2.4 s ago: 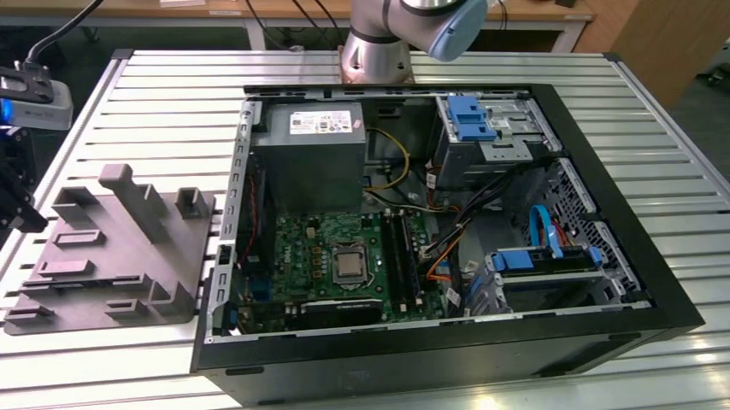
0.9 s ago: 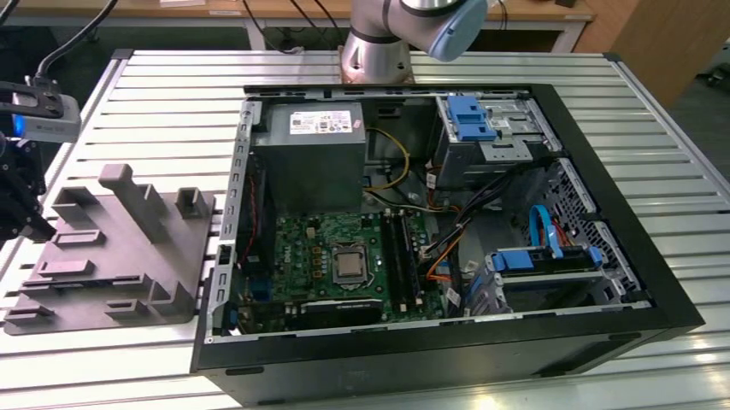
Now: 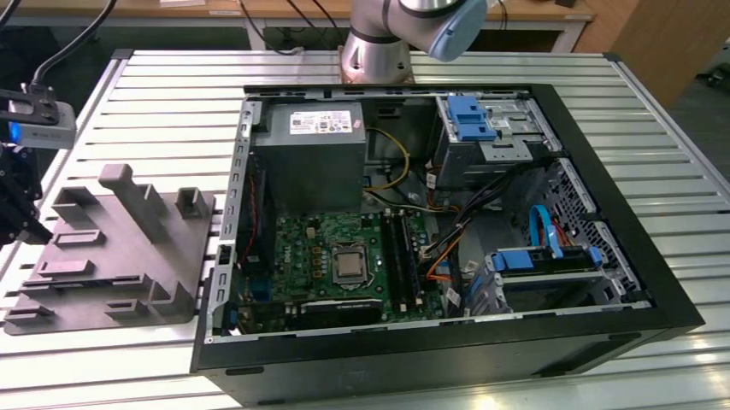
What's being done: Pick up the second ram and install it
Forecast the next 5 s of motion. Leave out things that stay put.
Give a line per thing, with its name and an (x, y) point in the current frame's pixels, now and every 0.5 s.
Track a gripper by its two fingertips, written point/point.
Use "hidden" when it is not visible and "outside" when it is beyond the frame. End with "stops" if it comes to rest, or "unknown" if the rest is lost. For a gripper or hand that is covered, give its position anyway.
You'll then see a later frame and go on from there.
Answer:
gripper: (49, 253)/(49, 253) (49, 257)/(49, 257) (52, 261)/(52, 262) (56, 264)/(56, 264) (60, 266)/(60, 267) (63, 269)/(63, 269) (65, 271)/(65, 272) (65, 277)/(65, 277) (68, 281)/(68, 281) stops

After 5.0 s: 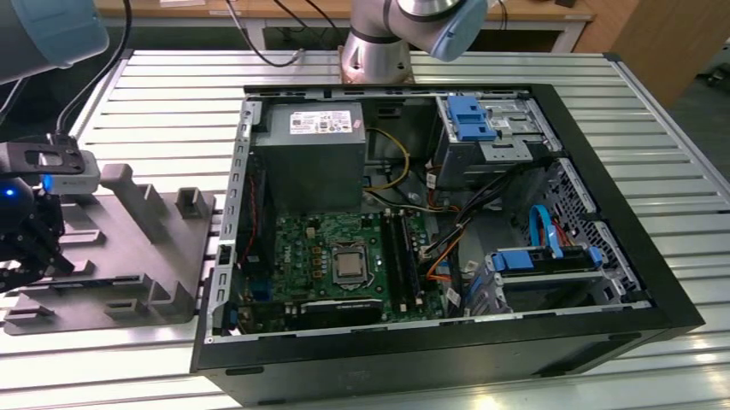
gripper: (72, 283)/(72, 284) (74, 285)/(74, 285) (75, 286)/(75, 286) (75, 286)/(75, 287) (77, 279)/(71, 294) (79, 275)/(69, 299) (82, 276)/(72, 300) (83, 278)/(75, 302) (85, 280)/(78, 304) stops

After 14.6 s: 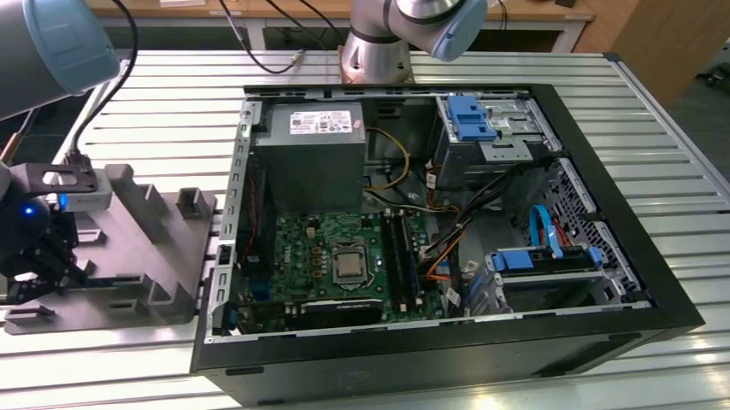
RAM stick: (84, 284) (84, 283) (84, 282) (82, 281) (80, 279) (76, 276) (73, 273) (70, 270) (67, 266) (63, 262) (59, 257)
gripper: (86, 291)/(85, 293) (86, 291)/(85, 292) (86, 291)/(85, 292) (85, 290)/(84, 292) (81, 288)/(81, 289) (78, 285)/(77, 287) (73, 282)/(73, 284) (68, 279)/(68, 280) (63, 275)/(62, 276) (58, 271)/(57, 273) (52, 267)/(51, 268)

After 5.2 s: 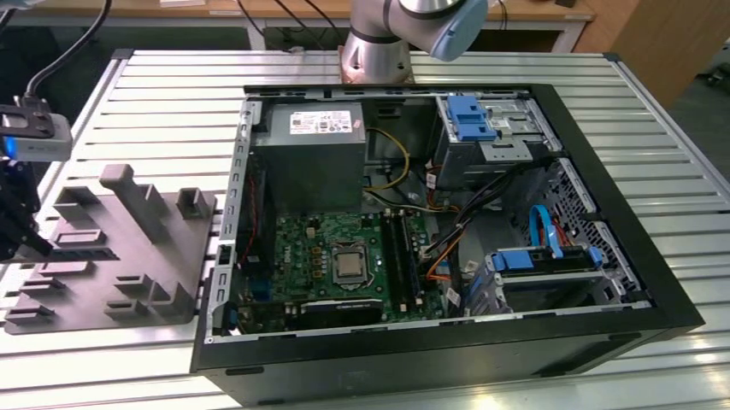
RAM stick: (57, 255) (52, 250) (47, 246) (42, 241) (36, 236) (29, 229) (21, 221) (16, 213) (11, 204) (6, 195) (3, 187)
gripper: (49, 265)/(48, 266) (43, 261)/(43, 262) (38, 256)/(37, 258) (33, 253)/(32, 254) (26, 247)/(25, 248) (18, 240)/(17, 242) (8, 232)/(7, 234) outside outside outside outside

